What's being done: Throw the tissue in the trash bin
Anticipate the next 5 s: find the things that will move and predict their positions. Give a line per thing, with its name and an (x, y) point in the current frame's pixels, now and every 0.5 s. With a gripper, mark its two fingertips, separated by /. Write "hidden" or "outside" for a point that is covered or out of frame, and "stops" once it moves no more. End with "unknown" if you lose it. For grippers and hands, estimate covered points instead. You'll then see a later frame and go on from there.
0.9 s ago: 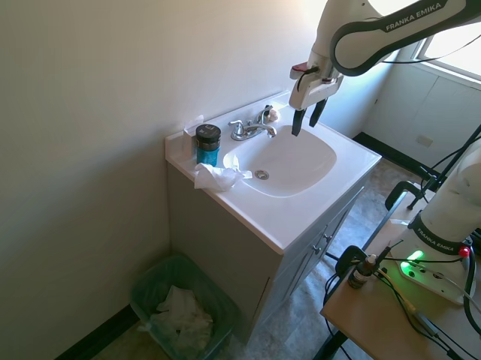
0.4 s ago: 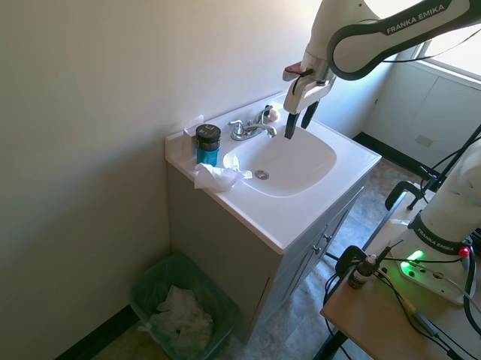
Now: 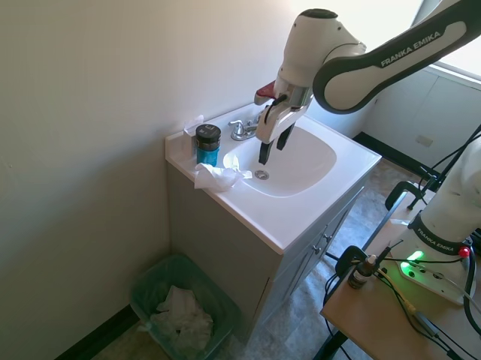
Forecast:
crumpled white tissue: (220, 177) (220, 177) (220, 177) (223, 177) (226, 177) (222, 181) (206, 193) (193, 217) (185, 237) (187, 247) (194, 315)
gripper: (279, 148)/(263, 162) (249, 166)/(232, 181) (234, 168)/(216, 183) (236, 174)/(219, 189) (234, 177)/(224, 185) (229, 177)/(228, 179) (219, 179)/(219, 179) (195, 230)/(195, 230) (183, 243)/(183, 243) (184, 239)/(181, 243) (187, 228)/(176, 241)

